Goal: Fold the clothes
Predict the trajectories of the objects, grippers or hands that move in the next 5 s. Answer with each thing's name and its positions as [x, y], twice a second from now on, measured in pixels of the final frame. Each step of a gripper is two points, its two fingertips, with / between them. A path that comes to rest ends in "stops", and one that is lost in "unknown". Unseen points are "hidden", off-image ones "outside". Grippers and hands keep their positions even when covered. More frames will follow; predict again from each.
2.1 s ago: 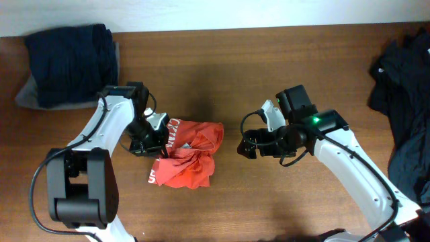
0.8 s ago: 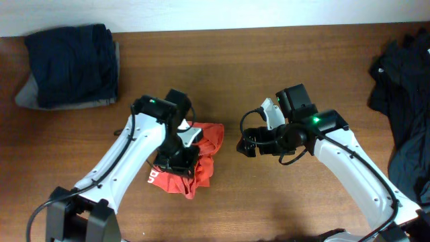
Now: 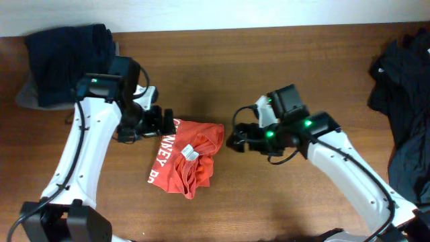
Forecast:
robot's left gripper: [141, 138]/[173, 133] [118, 138]/[153, 129] [86, 143]/[121, 128] [83, 148]/[117, 132] [87, 151]/[121, 135] stops
robot's right gripper: [226, 144]/[251, 147] [186, 162]/[210, 162] [178, 163]/[197, 164] [181, 162]/[203, 164] [182, 160]/[198, 161] [183, 162]/[198, 164] [189, 159]/[198, 160] [199, 158]/[200, 158] [219, 148]/[222, 148] [205, 151]/[226, 150] [201, 174]/[217, 171]

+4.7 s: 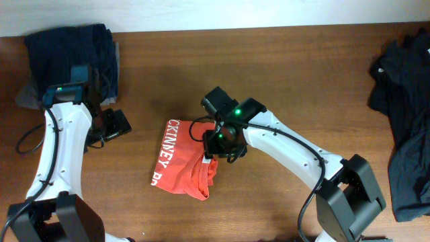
red T-shirt with white lettering: [189, 157] [189, 157] [189, 157] [191, 159] [195, 159] [196, 159] [196, 159] stops
robot's left gripper: [88, 151]/[121, 135] [88, 151]/[121, 135] [88, 151]/[121, 135] [88, 151]/[121, 135] [88, 151]/[121, 135] [88, 151]/[121, 135] [89, 151]/[122, 134] [89, 150]/[122, 134] [89, 150]/[122, 134] [93, 150]/[126, 133] [123, 156]/[153, 143]
robot's right gripper: [205, 156]/[224, 155] [199, 187]/[215, 184] [196, 185]/[207, 182] [204, 181]/[204, 181] [219, 177]/[219, 177] [226, 170]/[237, 168] [214, 148]/[215, 148] [199, 155]/[200, 154] [215, 153]/[216, 153] [214, 139]/[231, 134] [218, 116]/[253, 105]

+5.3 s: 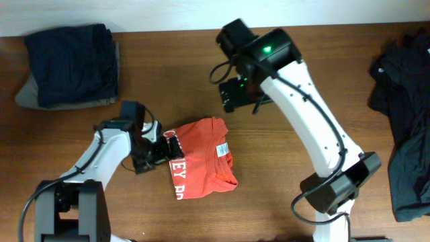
red T-shirt with white lettering: [200, 159] [200, 159] [200, 159] [201, 159] [201, 151] [197, 136] [176, 103] [155, 69] [131, 48] [102, 46] [88, 46]
robot's left gripper: [156, 167]/[182, 156] [161, 168]/[186, 159] [174, 169]/[195, 160] [178, 168]/[198, 160] [180, 159]/[189, 157] [178, 132]/[179, 132] [155, 84]/[157, 84] [134, 63]/[136, 63] [121, 38]/[122, 37] [81, 44]/[83, 43] [69, 45]/[71, 44]
robot's right gripper: [232, 105]/[268, 97] [245, 98]/[281, 92] [245, 98]/[281, 92] [245, 98]/[281, 92] [244, 98]/[280, 93] [244, 98]/[280, 92] [244, 98]/[280, 92] [244, 99]/[280, 92] [244, 99]/[280, 92] [243, 99]/[279, 93] [242, 100]/[277, 94]

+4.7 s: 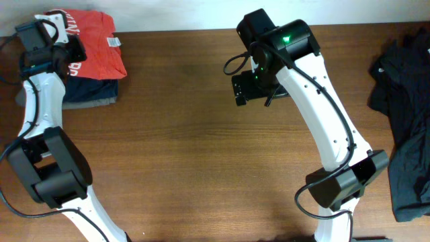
red T-shirt with white lettering: [91, 45] [87, 47] [81, 52] [69, 58] stops
robot's left gripper: [73, 43]/[75, 42] [68, 43]/[70, 43] [60, 57]/[62, 57] [33, 72]/[52, 66] [17, 71]/[48, 58] [19, 4]/[19, 4] [46, 46]/[47, 45] [45, 45]/[46, 45] [32, 48]/[33, 48] [38, 70]/[40, 70] outside
robot's right gripper: [242, 100]/[278, 93] [241, 100]/[277, 94] [241, 100]/[277, 93] [241, 100]/[277, 93] [243, 111]/[278, 104] [245, 124]/[277, 116] [246, 126]/[279, 117] stops

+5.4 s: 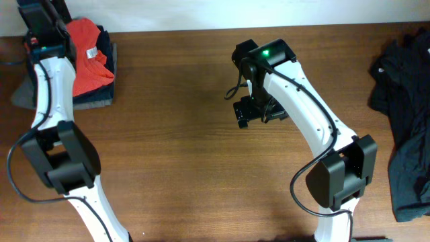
robot's left gripper: outside [65, 52]/[65, 52] [33, 24]/[33, 24] [27, 53]/[27, 53] [28, 66]/[40, 62] outside [40, 85]/[83, 72] [80, 155]/[130, 164] [125, 157]/[162, 172] [137, 159]/[167, 168] [135, 158]/[166, 167]
robot's right gripper: [247, 127]/[280, 119] [248, 129]/[281, 121] [248, 129]/[281, 121] [248, 129]/[281, 120] [246, 129]/[279, 121] [248, 132]/[281, 125] [231, 151]/[267, 136] [268, 164]/[310, 147] [320, 174]/[362, 171] [312, 157]/[351, 160] [315, 157]/[355, 161]

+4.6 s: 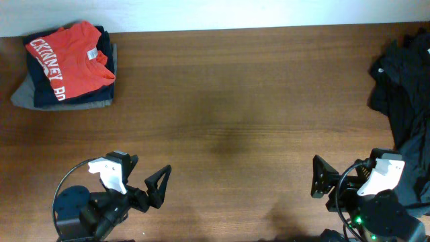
robot's right gripper: [314, 157]/[354, 161] [315, 157]/[355, 161] [315, 157]/[355, 161] [352, 154]/[389, 176] [350, 146]/[379, 166] [327, 138]/[358, 148] [315, 141]/[348, 144] [310, 145]/[346, 146] stops

